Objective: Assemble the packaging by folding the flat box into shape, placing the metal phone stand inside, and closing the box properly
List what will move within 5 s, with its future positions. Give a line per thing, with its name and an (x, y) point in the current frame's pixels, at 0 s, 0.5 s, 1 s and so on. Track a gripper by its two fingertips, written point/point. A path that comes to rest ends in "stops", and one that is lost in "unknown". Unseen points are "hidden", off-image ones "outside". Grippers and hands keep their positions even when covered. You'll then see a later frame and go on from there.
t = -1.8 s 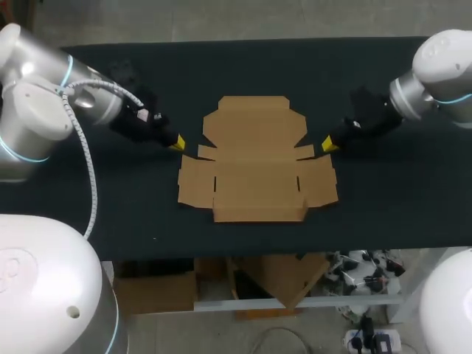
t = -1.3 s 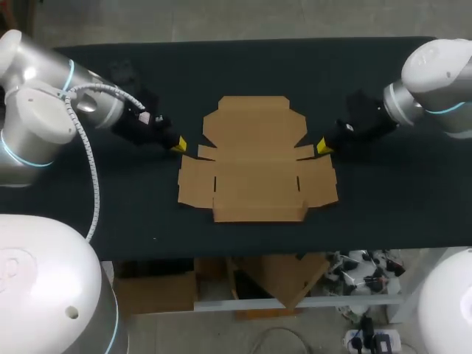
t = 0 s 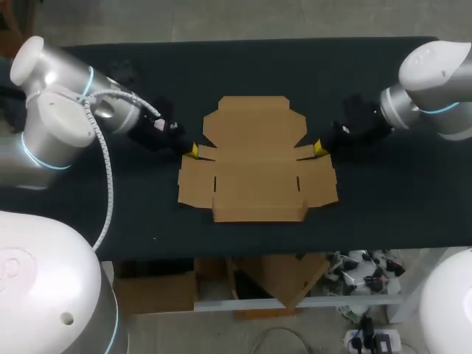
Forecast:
left gripper: (198, 153)/(196, 156) (201, 154)/(200, 157) (205, 155)/(204, 158) (207, 155)/(206, 159) (211, 155)/(209, 158) (214, 154)/(213, 158) (218, 155)/(216, 158) (220, 155)/(218, 158) (223, 155)/(221, 158) stops
right gripper: (313, 151)/(316, 155) (312, 152)/(314, 155) (310, 152)/(311, 156) (306, 150)/(308, 154) (302, 150)/(304, 154) (299, 149)/(300, 153) (295, 149)/(296, 153) (292, 150)/(294, 153) (290, 150)/(292, 153) (288, 151)/(290, 154) (286, 152)/(288, 155)

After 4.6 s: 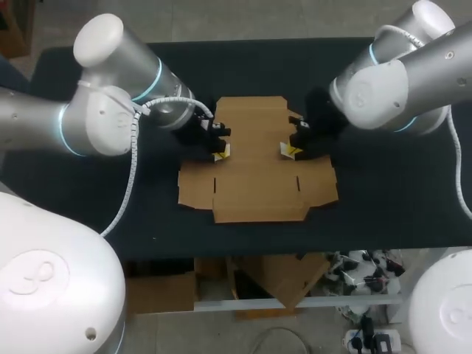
left gripper: (226, 155)/(223, 158) (226, 156)/(224, 159) (228, 157)/(226, 160) (221, 152)/(218, 155) (215, 148)/(209, 150) (206, 139)/(193, 145) (197, 130)/(177, 139) (188, 122)/(162, 133) (186, 115)/(157, 127) (183, 108)/(153, 120) (177, 104)/(149, 117)
right gripper: (288, 151)/(290, 154) (285, 152)/(288, 155) (282, 154)/(284, 157) (295, 150)/(297, 153) (308, 145)/(310, 149) (316, 134)/(323, 144) (324, 124)/(335, 139) (332, 113)/(347, 133) (330, 107)/(348, 128) (326, 103)/(347, 124) (319, 115)/(331, 128)

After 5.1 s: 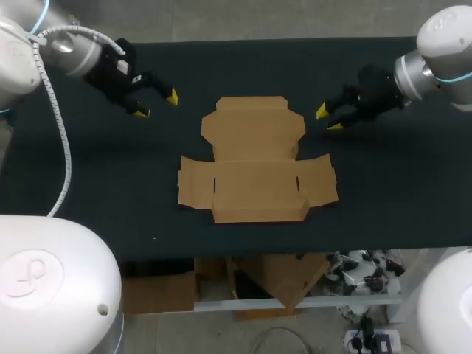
brown cardboard box: (257, 163) (257, 163) (257, 163) (257, 163) (257, 163) (257, 163) (255, 161) (257, 157) (260, 152) (265, 147) (265, 144)
left gripper: (176, 103)/(148, 117) (177, 103)/(149, 116) (176, 104)/(148, 117) (175, 105)/(148, 118) (174, 106)/(147, 119) (173, 107)/(146, 120) (172, 108)/(145, 121) (175, 108)/(150, 121) (178, 108)/(155, 121) (181, 110)/(160, 123) (182, 109)/(161, 122)
right gripper: (317, 117)/(327, 128) (311, 122)/(319, 132) (305, 123)/(314, 133) (300, 124)/(308, 133) (294, 125)/(303, 135) (293, 125)/(302, 135) (292, 125)/(299, 131) (296, 120)/(300, 125) (300, 114)/(303, 118) (304, 108)/(306, 110) (304, 105)/(306, 107)

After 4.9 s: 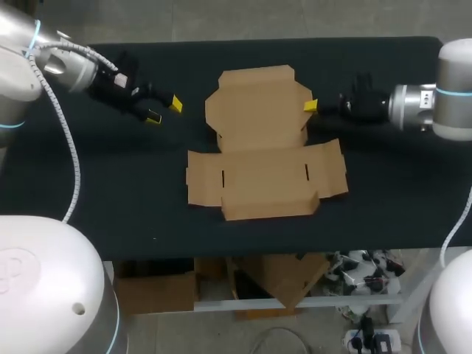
brown cardboard box: (265, 146) (265, 138) (266, 131) (266, 124) (264, 121) (261, 120) (259, 120) stops
left gripper: (181, 110)/(160, 123) (185, 105)/(166, 116) (189, 101)/(172, 109) (194, 97)/(179, 102) (204, 93)/(190, 97) (211, 90)/(196, 95) (216, 89)/(201, 94) (223, 88)/(208, 92) (229, 87)/(215, 91) (234, 86)/(222, 90) (235, 85)/(229, 88)
right gripper: (304, 107)/(305, 109) (306, 98)/(307, 100) (308, 89)/(308, 91) (309, 82)/(310, 84) (308, 80)/(309, 82) (306, 79)/(307, 81) (305, 79)/(306, 81) stops

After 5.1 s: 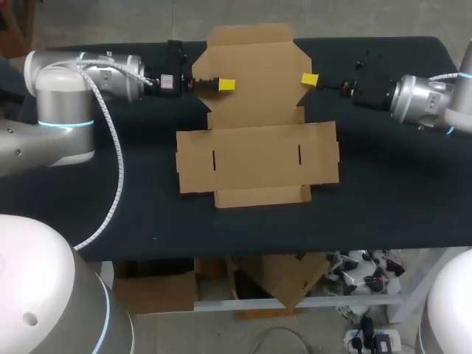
brown cardboard box: (256, 119) (255, 117) (254, 114) (253, 109) (254, 105) (254, 100) stops
left gripper: (235, 85)/(231, 88) (235, 85)/(233, 86) (233, 82)/(232, 83) (233, 78)/(232, 80) (234, 74)/(233, 76) (234, 70)/(234, 72) stops
right gripper: (302, 78)/(302, 80) (301, 78)/(302, 81) (314, 78)/(313, 83) (326, 85)/(324, 92) (335, 104)/(335, 108) (345, 122)/(345, 125) (342, 125)/(342, 128) (335, 124)/(335, 127) (338, 155)/(338, 159) (347, 171)/(347, 175) (344, 178)/(344, 181)

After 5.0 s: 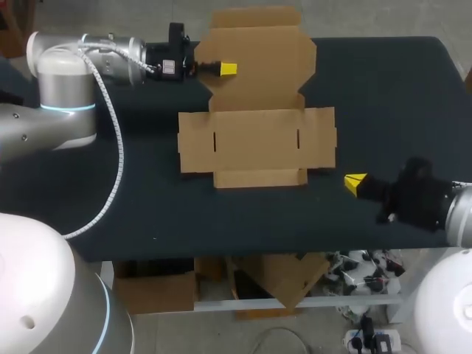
left gripper: (237, 69)/(236, 70) (239, 69)/(238, 70) (241, 69)/(240, 70) (241, 74)/(241, 75) stops
right gripper: (344, 178)/(344, 181) (342, 181)/(342, 184) (339, 184)/(339, 187) (336, 184)/(336, 188) (331, 185)/(331, 189) (321, 185)/(321, 188) (313, 182)/(312, 186) (293, 180)/(292, 184) (277, 178)/(277, 182) (262, 176)/(262, 179) (254, 173)/(253, 176)

